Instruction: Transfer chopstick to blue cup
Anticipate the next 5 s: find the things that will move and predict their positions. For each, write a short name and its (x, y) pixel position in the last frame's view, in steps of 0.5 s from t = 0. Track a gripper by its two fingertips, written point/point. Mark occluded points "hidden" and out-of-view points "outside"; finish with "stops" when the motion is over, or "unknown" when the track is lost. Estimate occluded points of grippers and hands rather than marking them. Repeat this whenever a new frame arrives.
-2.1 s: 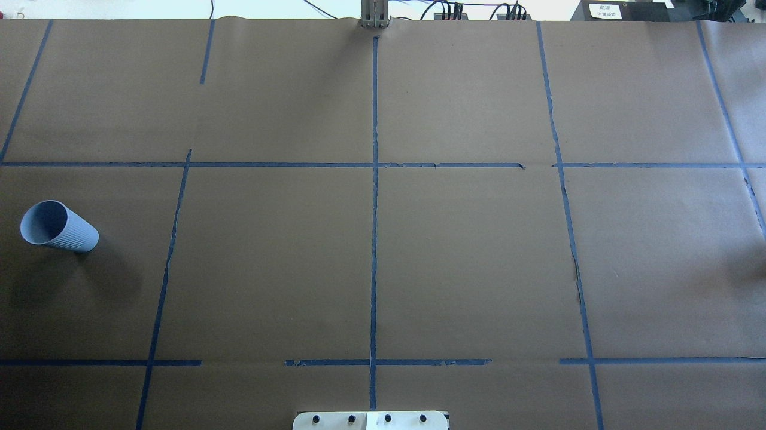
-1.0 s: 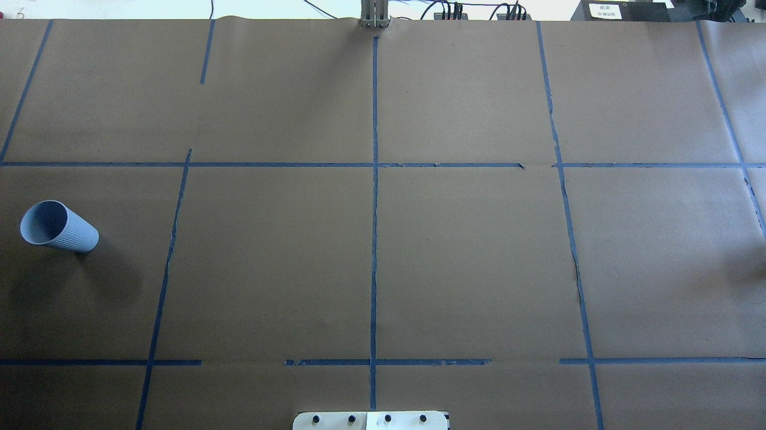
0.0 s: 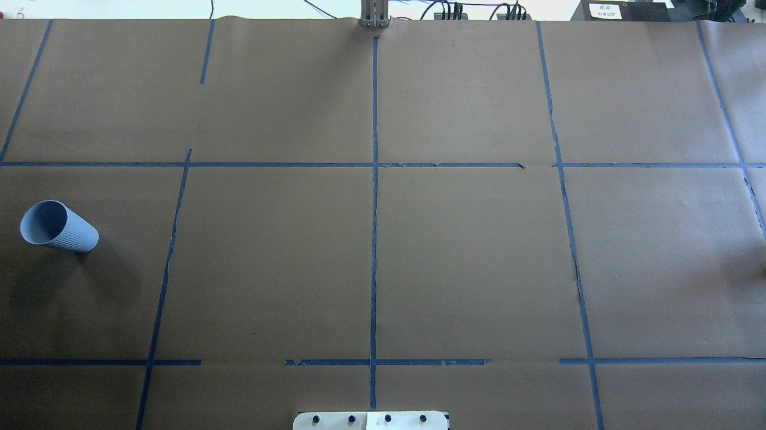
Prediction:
blue cup: (59, 226) (59, 226) (59, 226) (59, 226) (59, 226) (77, 223) (141, 213) (204, 202) (262, 197) (307, 205) (351, 213)
robot's left gripper: outside outside/(20, 212) outside/(39, 220) (0, 229)/(45, 224) (16, 231)/(57, 226) (33, 232)/(52, 230) (50, 224)/(52, 224) (102, 188)/(104, 187) (268, 213)/(271, 212) (345, 216)/(347, 216) (353, 225)/(355, 224)

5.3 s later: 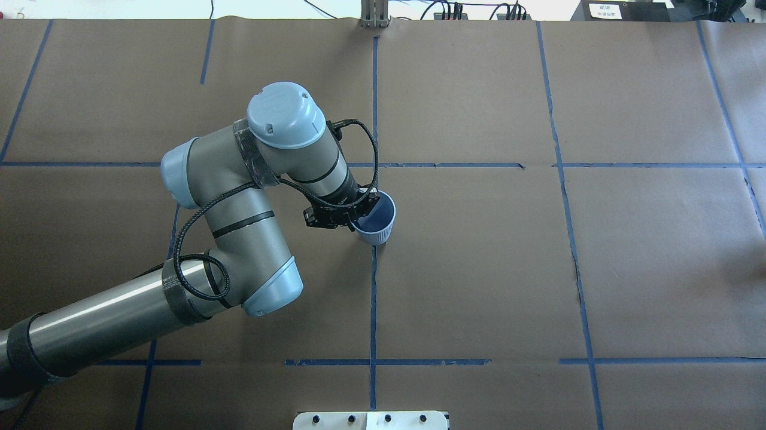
robot's left gripper: (354, 226)/(356, 225) (347, 228)/(362, 223) (324, 213)/(369, 194) (265, 186)/(313, 161) (204, 163)/(252, 136) (197, 159)/(244, 133) (197, 160)/(244, 133) (194, 165)/(241, 139) (193, 166)/(240, 140) (189, 168)/(237, 142) (188, 171)/(236, 145)

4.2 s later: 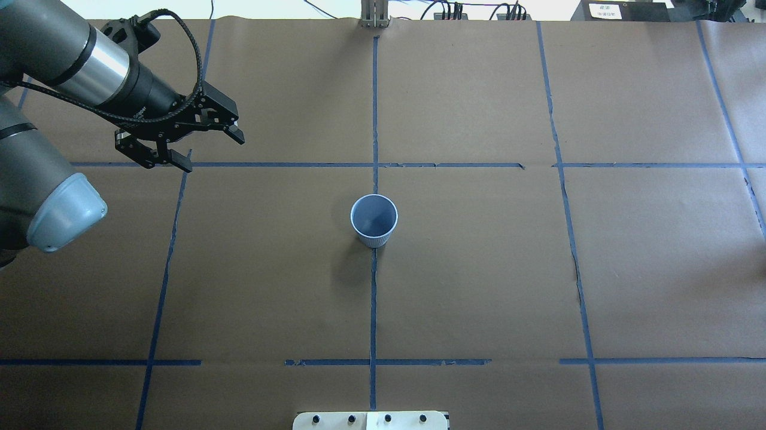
pink chopstick: hidden hidden hidden hidden hidden hidden hidden hidden (720, 50) (608, 81) (476, 136)
robot's left gripper: (193, 166)/(240, 140) (188, 170)/(236, 144) (188, 171)/(236, 145) (188, 171)/(236, 145) (189, 171)/(236, 144) (190, 169)/(238, 142) (187, 168)/(236, 141) (159, 156)/(207, 131) (75, 153)/(123, 141) outside/(18, 157) outside
robot's right gripper: outside outside outside outside outside outside outside outside outside (600, 88)/(607, 88) (464, 151)/(471, 152)

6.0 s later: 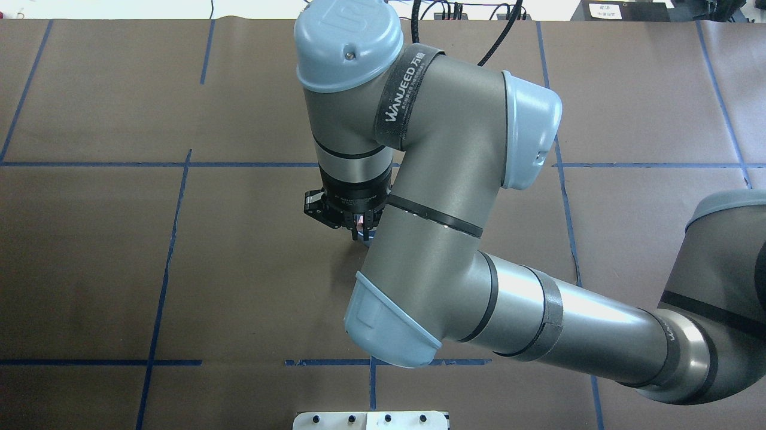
pink chopstick: (363, 227) (371, 230) (380, 232) stops
robot's right gripper: (359, 234)/(365, 234) (369, 240)/(375, 240) (355, 232)/(397, 231) (421, 203)/(479, 202) (538, 173)/(593, 169) (666, 154)/(719, 144) (754, 147)/outside outside outside outside outside

